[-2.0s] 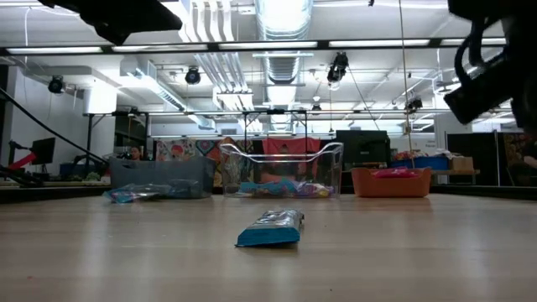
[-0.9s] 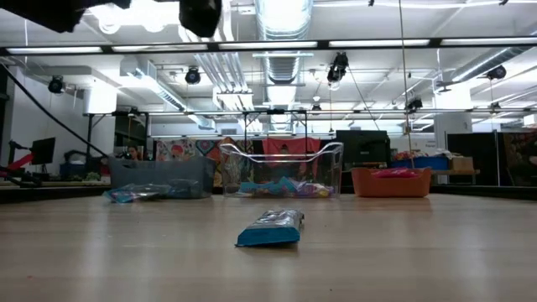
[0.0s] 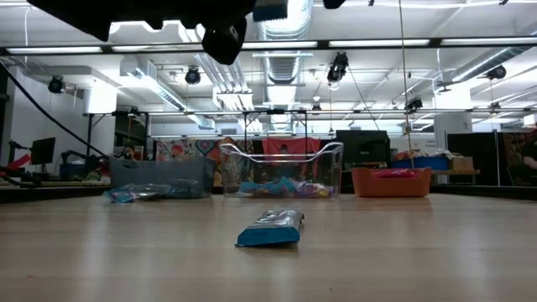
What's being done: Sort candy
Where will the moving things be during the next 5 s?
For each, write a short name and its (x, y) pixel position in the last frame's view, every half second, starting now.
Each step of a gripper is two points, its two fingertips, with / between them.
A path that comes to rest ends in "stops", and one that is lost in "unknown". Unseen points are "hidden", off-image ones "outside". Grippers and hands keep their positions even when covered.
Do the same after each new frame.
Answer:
silver and blue candy bar: (270, 3) (199, 92) (171, 126) (154, 168) (161, 182) stops
robot's left gripper: outside (203, 100)/(203, 100) (155, 135)/(155, 135) (154, 145)/(155, 148) (148, 126)/(151, 126) (139, 123)/(140, 124) (140, 170)/(143, 179) (141, 184)/(143, 196) (140, 193)/(141, 202) (141, 200)/(141, 200) (145, 163)/(145, 163)
robot's right gripper: outside (306, 3)/(309, 21) (299, 41)/(303, 56) stops

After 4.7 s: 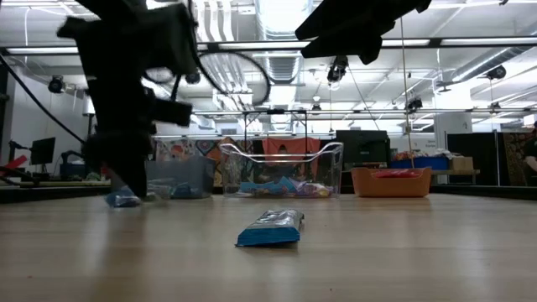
blue and clear candy bag: (138, 197) (140, 199) (140, 199) (140, 200) (146, 194) (228, 112) (235, 112) (241, 112) (252, 146) (263, 179) (265, 185)
robot's left gripper: (141, 196)/(141, 196) (147, 149)/(147, 149) (155, 186)/(144, 195) (149, 200)/(141, 211) (152, 200)/(151, 201) (231, 112)/(231, 112) (250, 105)/(250, 105) (244, 110)/(244, 110) (254, 94)/(255, 95) (244, 99)/(246, 98) (201, 102)/(199, 99)
robot's right gripper: (298, 39)/(303, 54) (299, 40)/(304, 56) (300, 39)/(304, 56) (299, 38)/(303, 55) (299, 38)/(303, 55) (301, 39)/(304, 56) (311, 23)/(311, 44) (311, 24)/(311, 44) (311, 23)/(311, 44) (310, 23)/(311, 44) (372, 21)/(375, 70)

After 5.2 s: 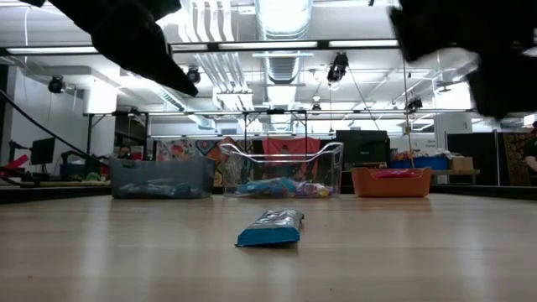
pink candy packet: hidden hidden hidden hidden hidden (354, 109) (369, 127) (376, 146) (388, 166) (391, 169) (391, 169)
robot's left gripper: (195, 94)/(195, 94) (195, 92)/(195, 92) (198, 99)/(197, 99) (204, 99)/(205, 99) (215, 92)/(216, 89) (202, 88)/(201, 82) (195, 81)/(195, 74) (196, 80)/(195, 74) (196, 80)/(195, 74) (192, 82)/(190, 74) (173, 89)/(171, 73)
robot's right gripper: (474, 55)/(481, 106) outside outside outside (377, 101)/(377, 101) (355, 123)/(355, 122) (378, 139)/(378, 139) (378, 141)/(377, 140) (378, 142)/(377, 140) (369, 108)/(369, 109) (396, 64)/(395, 68)

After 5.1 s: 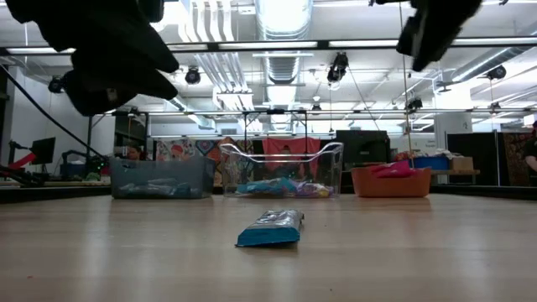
silver and blue candy bar: (272, 228) (272, 228) (272, 228) (271, 228) (264, 217) (240, 159) (216, 102) (195, 65) (187, 106) (179, 148) (174, 171)
robot's left gripper: (171, 92)/(172, 74) (193, 126)/(203, 108) (227, 158)/(262, 136) (257, 212)/(300, 207) (263, 229)/(288, 230) (272, 219)/(278, 220) (242, 148)/(243, 147) (192, 53)/(193, 53) (178, 126)/(179, 126) (175, 154)/(176, 154) (183, 137)/(186, 136)
robot's right gripper: (413, 64)/(411, 68) (518, 88)/(511, 93) outside outside outside outside outside (514, 82)/(505, 86) (450, 60)/(443, 63) (440, 48)/(434, 52) (419, 31)/(413, 35)

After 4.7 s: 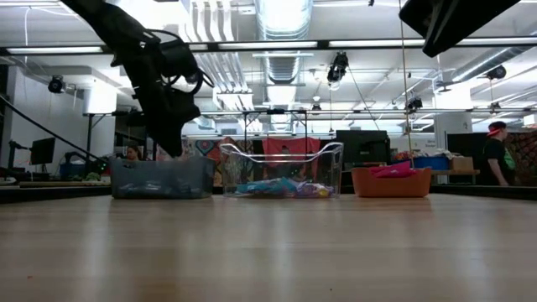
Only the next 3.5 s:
silver and blue candy bar: (176, 164) (173, 175) (170, 186) stops
robot's left gripper: (174, 154)/(177, 154) (184, 96)/(181, 92) (133, 56)/(128, 52) (125, 78)/(119, 73) (132, 85)/(127, 81) stops
robot's right gripper: (439, 48)/(433, 52) (394, 19)/(389, 22) (372, 51)/(369, 53) (412, 62)/(409, 64) (428, 74)/(425, 75) (425, 80)/(423, 83) stops

